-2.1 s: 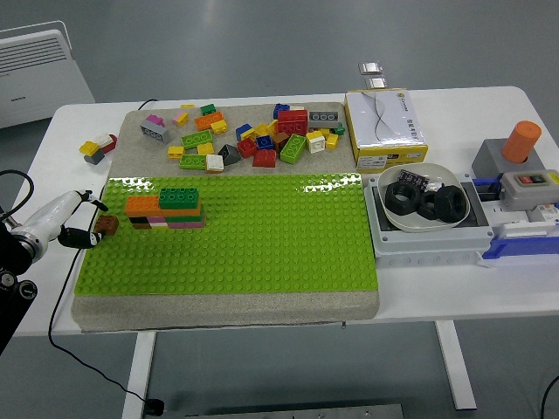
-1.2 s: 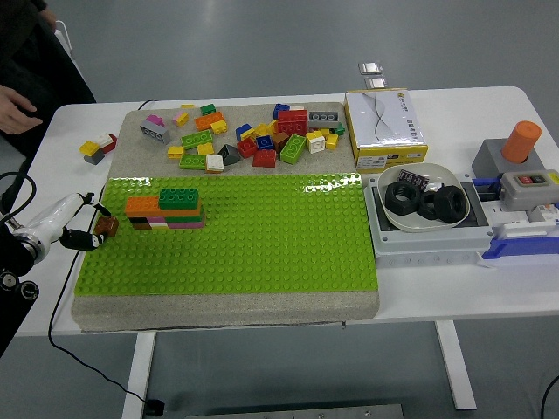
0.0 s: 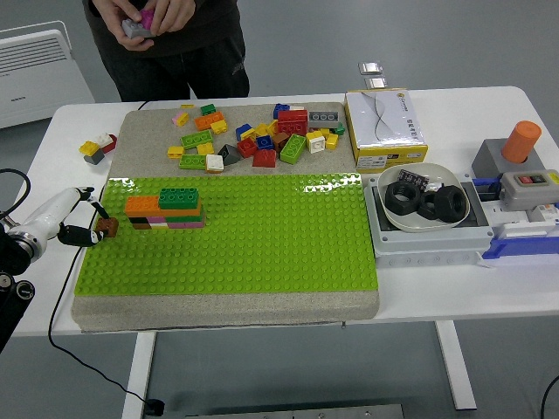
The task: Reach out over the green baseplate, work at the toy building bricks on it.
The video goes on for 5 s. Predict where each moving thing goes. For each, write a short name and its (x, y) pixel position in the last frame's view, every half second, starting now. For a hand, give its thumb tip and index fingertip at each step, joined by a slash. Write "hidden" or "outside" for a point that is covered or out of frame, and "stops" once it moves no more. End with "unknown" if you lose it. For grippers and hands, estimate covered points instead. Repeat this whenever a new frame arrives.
small pink brick: (148, 18) (188, 15) (256, 38) (252, 19) (235, 6) (236, 8) (244, 25) (235, 44) (181, 35) (171, 42) (115, 83)
long grey brick: (138, 29) (132, 33) (155, 120) (155, 130) stops
white and black robot hand: (107, 233)/(108, 218) (103, 231)/(107, 210) (103, 232)/(107, 210) (104, 234)/(108, 204) (100, 231)/(104, 201) (96, 227)/(99, 196) (98, 230)/(102, 199) (104, 238)/(108, 208) (105, 240)/(110, 211) (108, 240)/(111, 218) (108, 237)/(111, 217)
human hand on the left: (140, 18)/(143, 39) (133, 19)/(129, 42) (147, 124)/(136, 139) (102, 184)/(83, 194) (110, 209)/(95, 228) (111, 217)/(99, 240) (118, 158)/(108, 183) (138, 60)/(138, 80) (160, 34)/(167, 52) (165, 35)/(173, 53) (119, 77)/(112, 91)
human hand on the right: (146, 8)/(154, 32) (182, 3)/(185, 28) (251, 33)/(263, 40) (247, 18)/(254, 21) (231, 5)/(237, 10) (231, 7)/(238, 11) (238, 22)/(247, 29) (228, 39)/(240, 53) (181, 27)/(186, 47) (183, 27)/(192, 51) (240, 44)/(250, 57)

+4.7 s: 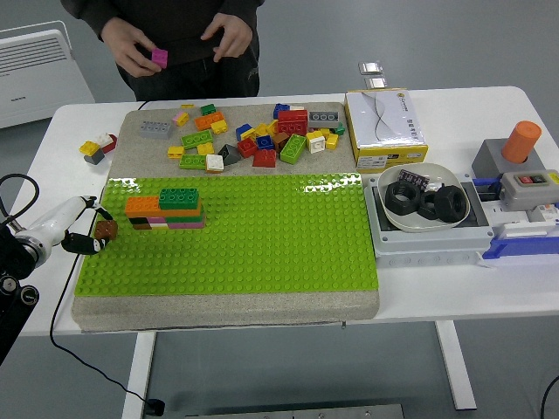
small brown brick: (106, 230) (105, 226) (99, 219) (101, 210) (128, 195) (143, 198) (148, 197) stops
small pink brick: (160, 58) (86, 100) (84, 126) (86, 151) (98, 173) (92, 189) (94, 217) (111, 241) stops
white and black robot hand: (109, 239)/(112, 219) (107, 235)/(111, 216) (102, 229)/(104, 209) (104, 221)/(105, 199) (130, 206)/(133, 184) (145, 208)/(148, 187) (151, 208)/(154, 187) (153, 209)/(156, 188) stops
human hand on the left: (155, 50)/(161, 70) (94, 95)/(79, 106) (91, 119)/(78, 133) (91, 143)/(80, 159) (102, 163)/(92, 180) (97, 180)/(87, 196) (99, 207)/(92, 228) (108, 210)/(97, 231) (92, 147)/(75, 161) (142, 77)/(141, 86) (193, 60)/(192, 67)
human hand on the right: (203, 38)/(216, 60) (265, 49)/(273, 54) (260, 49)/(268, 54) (257, 49)/(263, 53) (257, 44)/(262, 47) (256, 40)/(262, 43) (248, 28)/(253, 32) (243, 22)/(248, 25) (265, 44)/(270, 47) (320, 63)/(328, 67) (335, 61)/(343, 65)

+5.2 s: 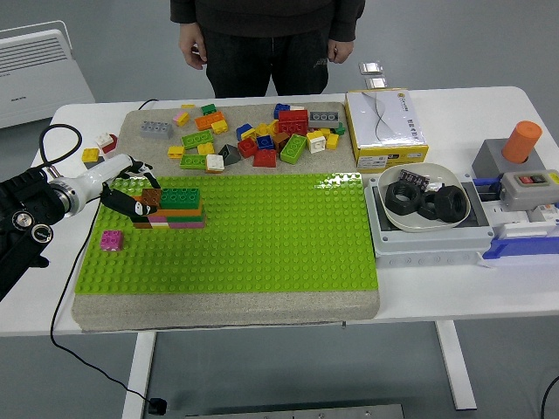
white and black robot hand: (156, 209)/(159, 188) (155, 202)/(162, 183) (155, 206)/(162, 186) (155, 209)/(162, 187) (156, 215)/(161, 188) (154, 219)/(160, 183) (150, 216)/(148, 168) (163, 206)/(148, 174) (165, 214)/(148, 188) (163, 218)/(146, 195) (167, 219)/(148, 196)
human hand on the left: (205, 60)/(202, 67) (206, 65)/(204, 72) (209, 66)/(208, 72) (209, 62)/(208, 67) (160, 29)/(161, 35) (86, 20)/(90, 29) outside outside outside outside outside
human hand on the right: (330, 58)/(338, 61) (328, 53)/(335, 58) (330, 51)/(336, 55) (329, 51)/(335, 56) (292, 60)/(300, 66) (153, 76)/(163, 85) (37, 106)/(45, 111) outside outside outside outside

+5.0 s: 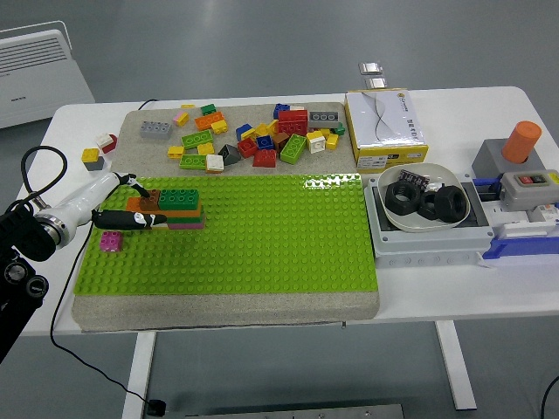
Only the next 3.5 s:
white and black robot hand: (167, 219)/(148, 196) (169, 221)/(150, 197) (161, 211)/(143, 189) (157, 193)/(139, 170) (155, 170)/(139, 144) (154, 161)/(140, 135) (137, 159)/(121, 131) (125, 158)/(107, 131)

